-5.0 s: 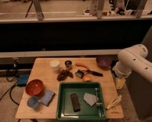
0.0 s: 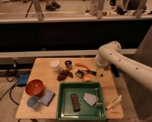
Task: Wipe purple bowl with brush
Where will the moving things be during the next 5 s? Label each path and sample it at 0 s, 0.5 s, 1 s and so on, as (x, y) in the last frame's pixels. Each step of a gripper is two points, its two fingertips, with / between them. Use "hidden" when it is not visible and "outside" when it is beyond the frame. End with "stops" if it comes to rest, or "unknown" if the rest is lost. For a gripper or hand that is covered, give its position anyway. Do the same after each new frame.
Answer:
robot's right gripper: (97, 76)/(92, 61) (96, 75)/(91, 61) (94, 76)/(90, 62) (94, 76)/(90, 62) (95, 77)/(93, 63) (95, 78)/(93, 64) (95, 78)/(94, 65) (96, 78)/(95, 65) (96, 80)/(95, 67) (95, 80)/(94, 70) (95, 76)/(95, 73)

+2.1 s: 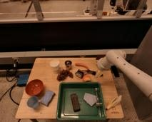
robot's right gripper: (95, 77)/(93, 63) (95, 78)/(94, 64) (95, 78)/(94, 65) (96, 79)/(95, 66) (95, 80)/(94, 68) (95, 79)/(94, 71) (95, 75)/(95, 74) stops

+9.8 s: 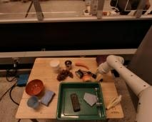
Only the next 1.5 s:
robot's right gripper: (95, 77)/(95, 72) (96, 80)/(95, 69) (96, 81)/(94, 68) (95, 79)/(92, 67)

